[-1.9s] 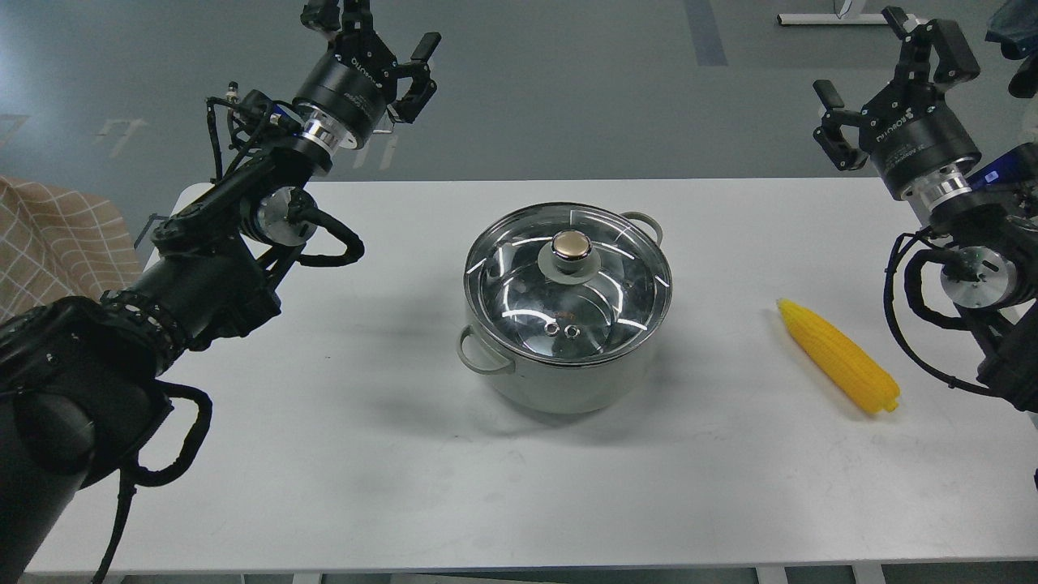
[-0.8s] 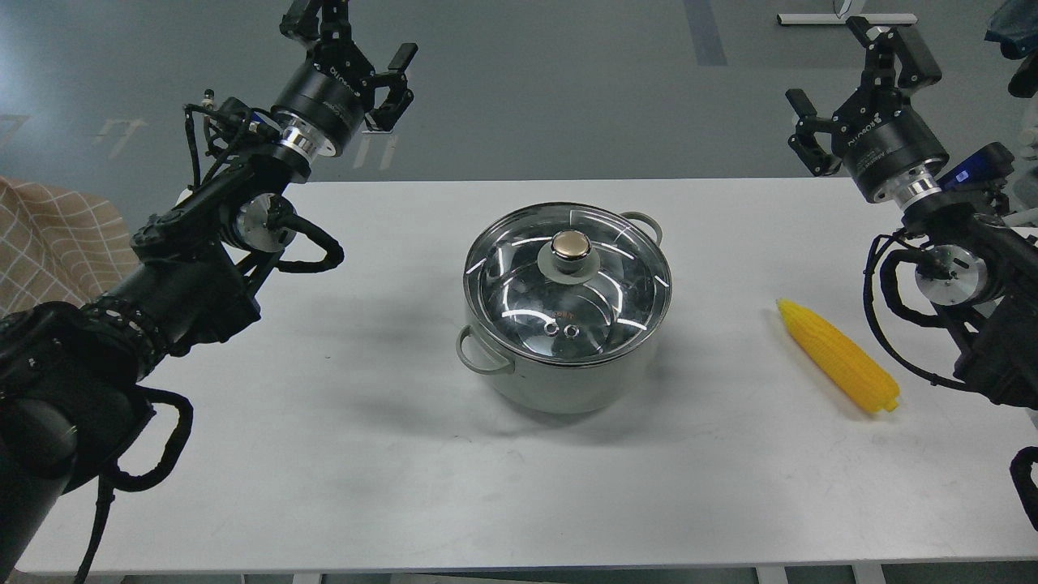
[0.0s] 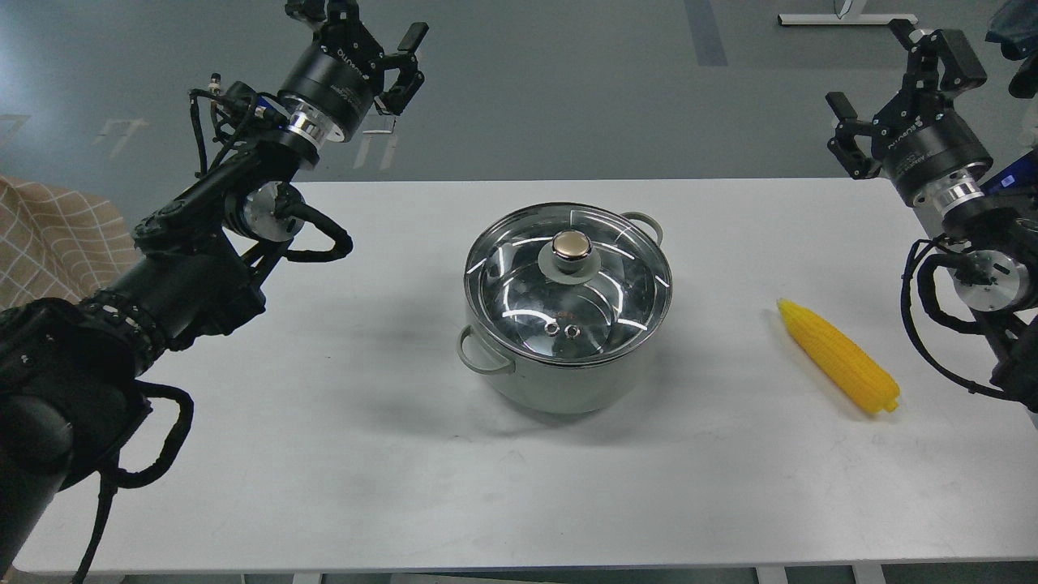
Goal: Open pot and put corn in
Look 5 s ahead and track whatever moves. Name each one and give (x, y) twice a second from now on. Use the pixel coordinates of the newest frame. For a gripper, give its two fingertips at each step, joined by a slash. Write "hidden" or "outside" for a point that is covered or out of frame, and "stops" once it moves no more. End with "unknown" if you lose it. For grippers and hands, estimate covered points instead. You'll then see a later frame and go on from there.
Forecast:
glass pot lid: (568, 282) (568, 282) (568, 282) (568, 282) (568, 282) (571, 277) (578, 263) (493, 175) (381, 212) (278, 291) (280, 335)
robot's left gripper: outside/(419, 25) outside (642, 132)/(598, 82) (624, 241)/(587, 186) (606, 272)/(570, 221) (596, 263)/(573, 232) (587, 245)/(587, 245) (535, 121)/(535, 121) (326, 180)/(326, 180) (278, 255)/(277, 254) (286, 311)/(272, 305)
robot's right gripper: (890, 29)/(831, 96) (899, 34)/(840, 101) (881, 40)/(825, 106) (875, 54)/(820, 119) (863, 67)/(810, 130) (859, 72)/(806, 135) (860, 77)/(807, 140) (867, 78)/(814, 141) (861, 93)/(810, 154) (857, 102)/(807, 163) (857, 104)/(807, 164)

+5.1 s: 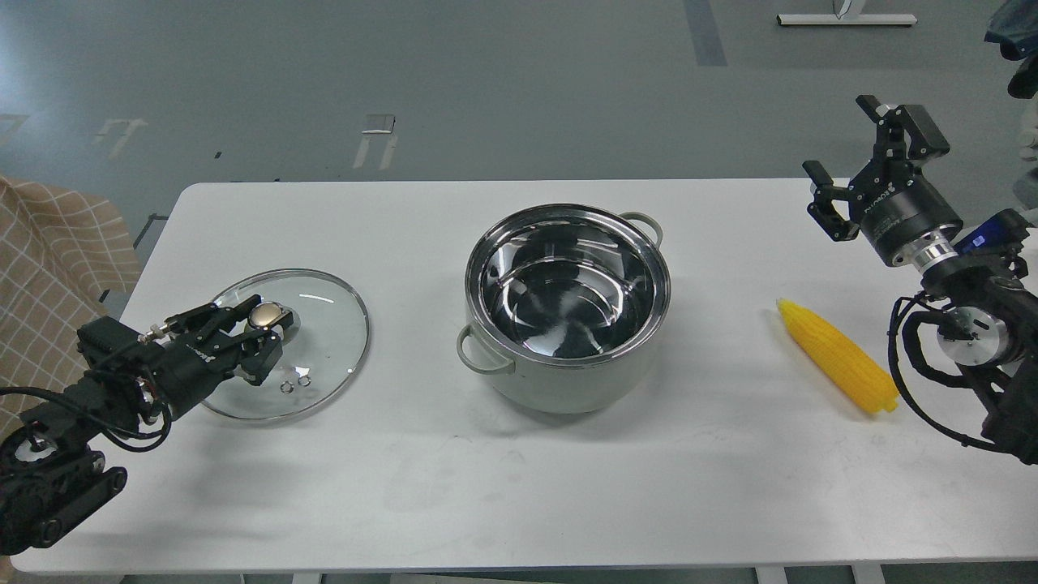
yellow corn cob: (838, 357) (838, 357) (838, 357) (838, 357) (838, 357) (839, 356) (847, 338) (793, 163) (633, 222) (575, 271) (566, 290)
robot's left gripper: (290, 318)/(262, 305) (289, 302)/(241, 285) outside/(223, 43) outside outside stops
robot's right gripper: (857, 105)/(807, 165) (859, 105)/(809, 166) (878, 92)/(863, 154) (885, 279)/(941, 280) (840, 343)/(893, 331) (833, 359)/(845, 355) (841, 346)/(853, 341) (815, 179)/(829, 172) (622, 221)/(632, 208) (575, 278)/(585, 263) (561, 305)/(583, 272)

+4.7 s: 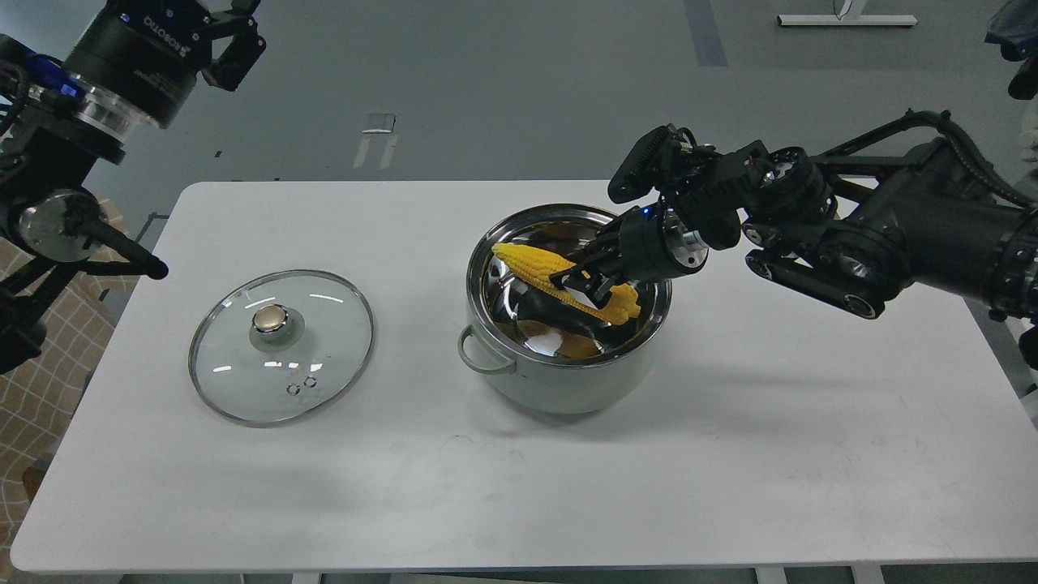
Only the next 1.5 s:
yellow corn cob: (566, 282) (565, 295) (565, 309) (563, 316)
robot's left gripper: outside outside outside outside/(333, 42)
robot's right gripper: (565, 291)/(578, 271) (559, 309)/(587, 270) (558, 139)/(609, 118) (729, 14)/(727, 76)

